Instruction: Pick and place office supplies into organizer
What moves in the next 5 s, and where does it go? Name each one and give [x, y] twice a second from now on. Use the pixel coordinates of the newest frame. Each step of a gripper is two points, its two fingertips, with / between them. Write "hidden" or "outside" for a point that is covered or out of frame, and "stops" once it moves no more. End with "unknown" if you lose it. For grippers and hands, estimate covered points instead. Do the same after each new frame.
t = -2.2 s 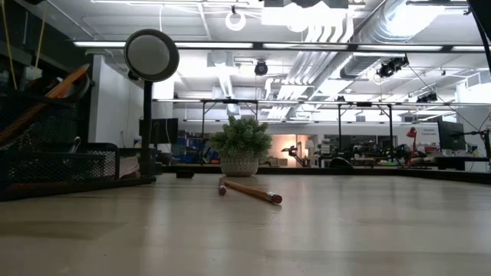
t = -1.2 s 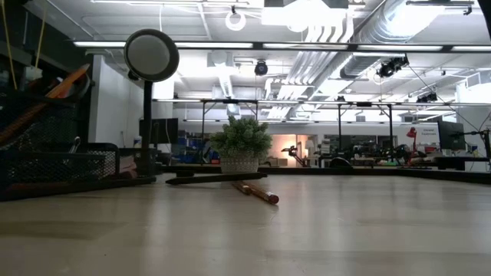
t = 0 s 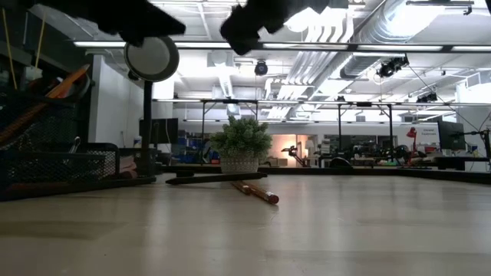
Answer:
robot's left gripper: [187, 31]/[187, 31] [198, 76]/[198, 76] [223, 96]/[223, 96] [240, 121]/[239, 122] [233, 155]/[233, 159] [237, 165]/[237, 169] [251, 162]/[251, 165] [257, 167]/[259, 170] [259, 172]/[261, 176] [258, 175]/[260, 179] [259, 180]/[261, 184]
robot's right gripper: [227, 21]/[218, 30] [277, 104]/[272, 111] [292, 107]/[289, 111] [301, 114]/[297, 117] [301, 114]/[296, 117] [300, 112]/[295, 115] [298, 110]/[294, 113] [297, 109]/[293, 112] stops

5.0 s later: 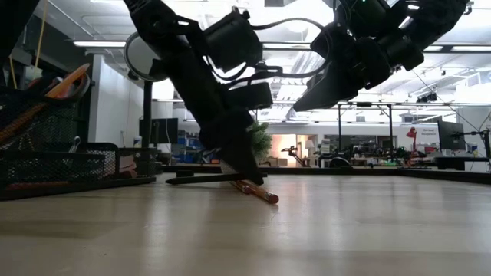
black pen: [216, 179] [216, 178] [217, 166] [205, 128] [164, 72] [125, 38] [93, 31] [66, 37] [42, 47] [31, 75] [18, 98]
robot's left gripper: [259, 180]/[261, 184] [261, 181]/[261, 181] [258, 175]/[259, 175] [259, 136]/[259, 136] [215, 64]/[216, 63] [168, 19]/[169, 18] outside [129, 5]/[129, 4] [103, 17]/[103, 16] [86, 39]/[86, 39] [78, 55]/[78, 55]
robot's right gripper: [296, 107]/[292, 110] [296, 107]/[292, 110] [296, 108]/[291, 111] [300, 121]/[296, 122] [296, 98]/[290, 102] [302, 86]/[297, 91] [302, 85]/[296, 91] [302, 86]/[296, 91] [300, 86]/[295, 91] [297, 86]/[293, 92] [296, 87]/[293, 93]

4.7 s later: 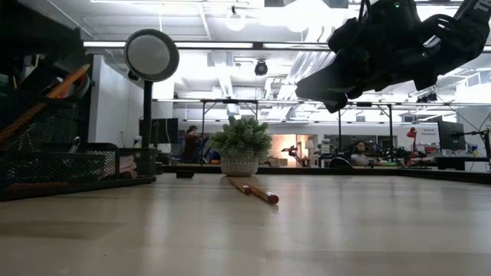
black pen: [27, 86] [17, 102] [15, 108] stops
robot's left gripper: [80, 39]/[80, 38] [76, 62]/[76, 61] [78, 67]/[75, 61] [85, 28]/[82, 20] [111, 33]/[114, 29] [116, 26]/[119, 23] [123, 11]/[119, 5] outside outside stops
robot's right gripper: [296, 87]/[293, 93] [296, 86]/[293, 93] [296, 86]/[293, 93] [296, 86]/[293, 92] [298, 80]/[294, 87] [275, 109]/[273, 117] [289, 59]/[293, 72] [236, 97]/[251, 105] [244, 137]/[262, 138] [263, 169]/[278, 165] [256, 196]/[271, 190]

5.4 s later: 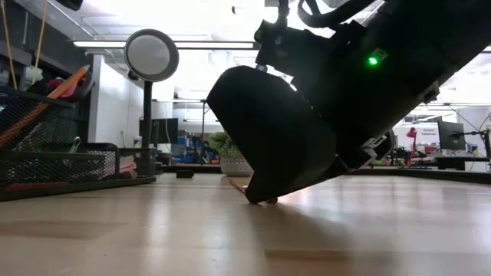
orange pencil: [239, 186] [67, 193] [53, 198] stops
orange pencil: [259, 192] [213, 192] [231, 192] [260, 192] stops
robot's right gripper: [263, 225]/[278, 217] [275, 235]/[276, 234] [269, 180]/[270, 179] [265, 115]/[265, 115] [289, 140]/[289, 140] [432, 127]/[432, 127] [374, 117]/[374, 117] [301, 120]/[301, 120] [319, 173]/[323, 175] [282, 146]/[304, 153] [273, 183]/[293, 181]

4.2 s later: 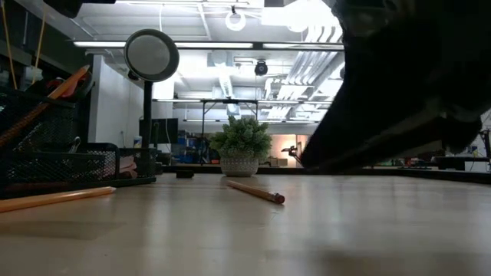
orange pencil: [256, 192] [256, 192] [256, 192] [247, 178] [238, 165] [229, 152] hidden hidden hidden hidden hidden
robot's right gripper: [310, 169]/[323, 174] [275, 150]/[297, 155] [271, 195]/[291, 191] [273, 222]/[285, 218] [278, 218]/[279, 217] [283, 152]/[283, 152] [287, 53]/[287, 53] outside outside outside outside

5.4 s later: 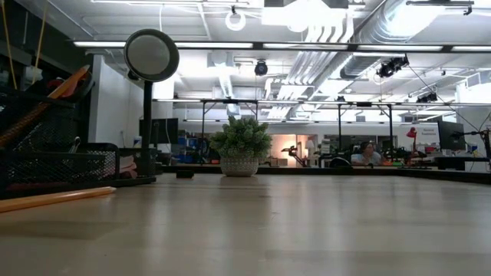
orange pencil: hidden hidden hidden hidden hidden hidden hidden hidden hidden [78, 21] [25, 12]
robot's right gripper: outside outside outside outside outside outside outside outside outside outside [227, 1]/[247, 15]

